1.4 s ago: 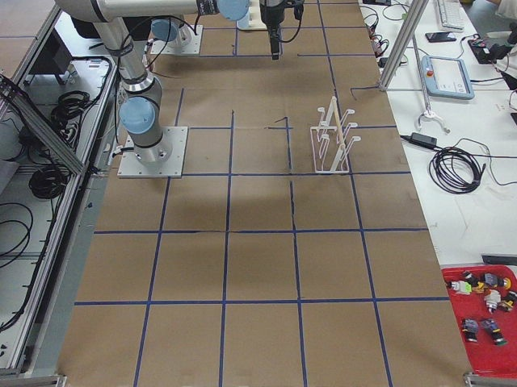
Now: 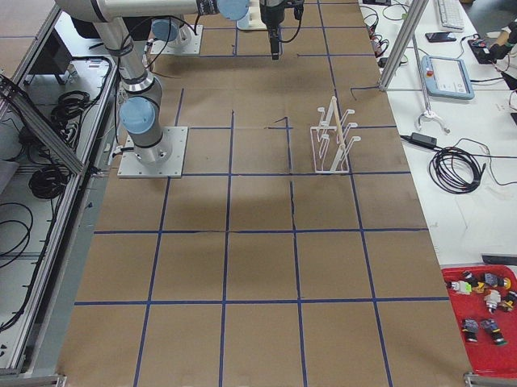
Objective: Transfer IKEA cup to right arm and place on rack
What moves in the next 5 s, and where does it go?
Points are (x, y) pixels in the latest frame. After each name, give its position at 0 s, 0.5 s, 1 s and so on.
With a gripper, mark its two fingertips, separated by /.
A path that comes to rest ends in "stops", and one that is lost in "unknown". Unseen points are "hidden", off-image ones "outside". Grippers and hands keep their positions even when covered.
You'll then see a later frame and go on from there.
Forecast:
robot's left gripper: outside outside outside outside/(271, 2) (267, 4)/(267, 13) (268, 11)/(268, 20) (270, 13)/(270, 22) (270, 17)/(270, 21) (275, 10)/(275, 10) outside outside
robot's right gripper: (275, 43)/(276, 59) (275, 43)/(276, 60) (275, 43)/(276, 60) (276, 42)/(277, 58) (281, 38)/(281, 55) (288, 22)/(283, 44) (299, 16)/(291, 39) (304, 11)/(294, 35) (308, 13)/(297, 36) (306, 14)/(295, 36) (308, 19)/(296, 40)

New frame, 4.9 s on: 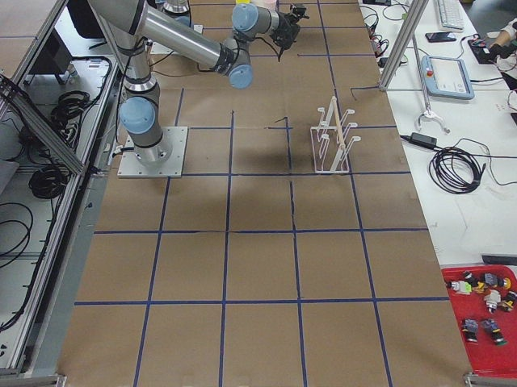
white cup: hidden hidden hidden (312, 0) (308, 5) (304, 9) (301, 13) (302, 16) (303, 19) stops
robot's left gripper: outside outside outside outside (299, 3)/(299, 3) (295, 7)/(295, 7) (292, 8)/(291, 8) (291, 10)/(291, 10) (293, 16)/(293, 15) stops

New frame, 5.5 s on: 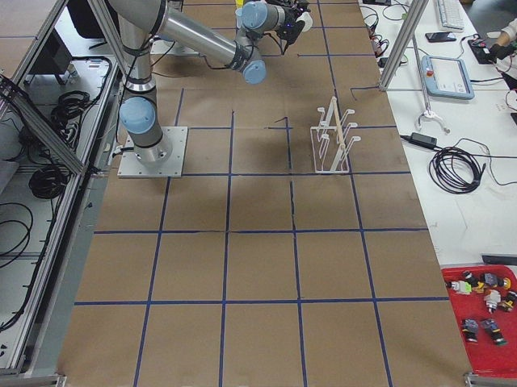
white cup: (305, 22) (305, 22) (305, 22) (305, 22) (305, 22) (305, 22) (305, 21) (306, 21) (312, 20) (329, 27) (344, 41)
robot's left gripper: (294, 16)/(293, 16) (294, 16)/(293, 16) (294, 16)/(293, 16) (294, 16)/(293, 16) (294, 16)/(293, 16) (294, 15)/(293, 15) (298, 14)/(294, 14) (307, 7)/(294, 7) outside outside outside
robot's right gripper: (309, 12)/(297, 32) (311, 12)/(299, 31) (312, 13)/(299, 33) (311, 14)/(300, 32) (312, 14)/(302, 30) (312, 15)/(303, 29) (312, 15)/(303, 29) (312, 14)/(303, 28) (317, 12)/(309, 26) (332, 19)/(327, 36) (354, 34)/(355, 51)

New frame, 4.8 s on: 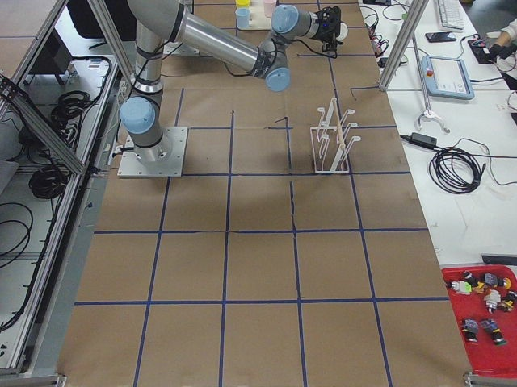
white cup: (339, 31) (351, 55) (362, 79) (367, 95) (360, 100) (353, 106) (349, 120) stops
robot's left gripper: outside outside outside outside outside outside/(249, 2) (244, 1)/(244, 9) (246, 11)/(246, 20) (244, 14)/(244, 23) (245, 16)/(245, 20) (250, 9)/(250, 9)
robot's right gripper: (342, 26)/(341, 43) (368, 50)/(372, 64) (382, 71)/(388, 83) (374, 89)/(380, 102) (367, 94)/(372, 107) (361, 98)/(365, 110) (358, 96)/(363, 113) (359, 91)/(365, 108) (353, 56)/(362, 73) (343, 25)/(346, 48) (336, 11)/(329, 35)

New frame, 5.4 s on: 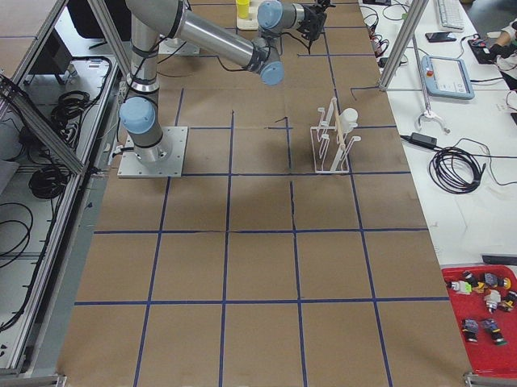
robot's left gripper: outside outside outside outside outside outside outside (313, 0)/(313, 0) (299, 6)/(299, 6) (299, 13)/(298, 13) (300, 13)/(300, 13)
robot's right gripper: (334, 9)/(325, 32) (332, 11)/(323, 34) (332, 11)/(322, 33) (331, 11)/(321, 33) (328, 14)/(318, 36) (324, 19)/(312, 38) stops

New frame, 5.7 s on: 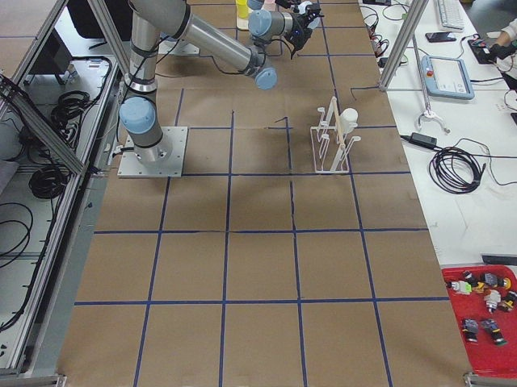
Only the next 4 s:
robot's left gripper: (300, 14)/(300, 14) (300, 14)/(300, 13) (300, 13)/(300, 13) (300, 13)/(300, 13) (300, 13)/(300, 13) (301, 13)/(300, 13) (302, 12)/(299, 12) (308, 10)/(296, 9) outside
robot's right gripper: (323, 17)/(311, 36) (323, 14)/(310, 33) (321, 11)/(309, 29) (320, 10)/(308, 27) stops

